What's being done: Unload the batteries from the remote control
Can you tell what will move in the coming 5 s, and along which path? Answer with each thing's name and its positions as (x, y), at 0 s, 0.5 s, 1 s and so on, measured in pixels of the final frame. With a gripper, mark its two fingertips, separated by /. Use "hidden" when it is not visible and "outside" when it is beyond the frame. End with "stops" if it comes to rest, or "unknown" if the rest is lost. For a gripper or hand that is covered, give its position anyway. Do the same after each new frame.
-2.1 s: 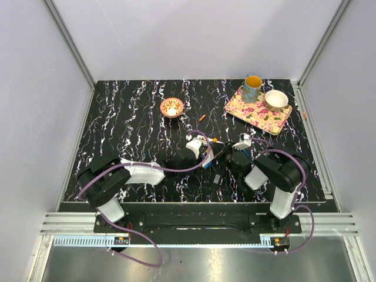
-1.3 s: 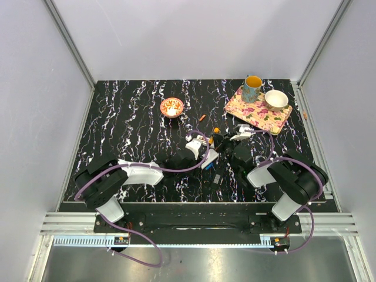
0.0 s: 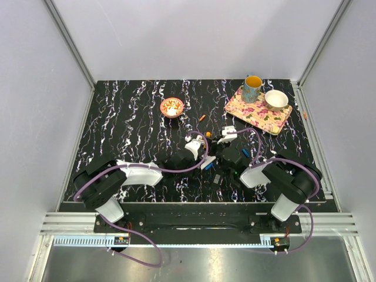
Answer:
orange-handled screwdriver: (207, 143) (206, 143) (205, 145) (206, 146) (207, 144) (207, 143) (209, 142) (209, 144) (211, 150) (207, 146) (203, 143)
robot's left gripper: (191, 166)/(200, 170) (191, 166)/(200, 170) (191, 166)/(200, 170) (191, 166)/(200, 170) (192, 166)/(200, 170) (192, 166)/(200, 170) (192, 166)/(200, 170) (192, 166)/(200, 171) (194, 165)/(202, 169) (190, 167)/(199, 172) (182, 169)/(196, 177)
robot's right gripper: (207, 137)/(208, 137) (207, 137)/(207, 137) (205, 138)/(205, 138) (206, 140)/(206, 140) (207, 138)/(207, 138) (207, 138)/(207, 138) (209, 137)/(209, 137) (208, 137)/(208, 137) (197, 143)/(197, 143) (202, 140)/(202, 140) (204, 137)/(205, 137)

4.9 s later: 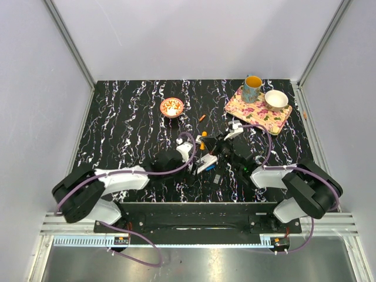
orange-handled screwdriver: (203, 143) (206, 144) (205, 143) (204, 142) (203, 145) (203, 147) (202, 147) (197, 149) (202, 142) (210, 139) (214, 137)
robot's left gripper: (182, 169)/(197, 177) (179, 158)/(192, 166) (180, 160)/(191, 167) (180, 162)/(191, 169) (180, 163)/(191, 170) (180, 163)/(191, 170) (179, 164)/(190, 170) (178, 164)/(189, 170) (178, 170)/(190, 176) (194, 175)/(196, 177) (195, 168)/(196, 168)
robot's right gripper: (203, 137)/(204, 137) (208, 139)/(208, 139) (204, 141)/(204, 141) (206, 136)/(206, 136) (204, 139)/(204, 139) (203, 140)/(203, 140) (202, 140)/(202, 140) (196, 143)/(196, 143) (202, 136)/(202, 136) (218, 131)/(219, 131) (217, 133)/(217, 133)

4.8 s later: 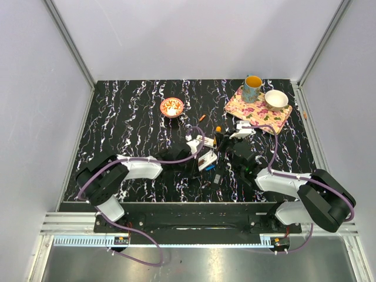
orange-handled screwdriver: (216, 137) (212, 137) (208, 137) (210, 137) (208, 140) (206, 141) (205, 142) (205, 143) (206, 136) (197, 138) (188, 148)
blue battery: (210, 167) (206, 174) (202, 179) stops
robot's left gripper: (199, 174)/(199, 174) (192, 160)/(192, 160) (194, 160)/(195, 160) (196, 165)/(196, 165) (199, 164)/(199, 164) (199, 163)/(199, 163) (199, 163)/(199, 163) (199, 158)/(199, 158) (186, 153)/(197, 155) (172, 139)/(182, 146) (140, 141)/(158, 143)
robot's right gripper: (218, 132)/(218, 132) (214, 135)/(214, 135) (208, 132)/(208, 132) (210, 132)/(210, 132) (208, 135)/(208, 135) (207, 137)/(208, 137) (208, 137)/(209, 137) (206, 138)/(206, 138) (207, 132)/(207, 132) (199, 131)/(199, 131) (185, 143)/(191, 142)

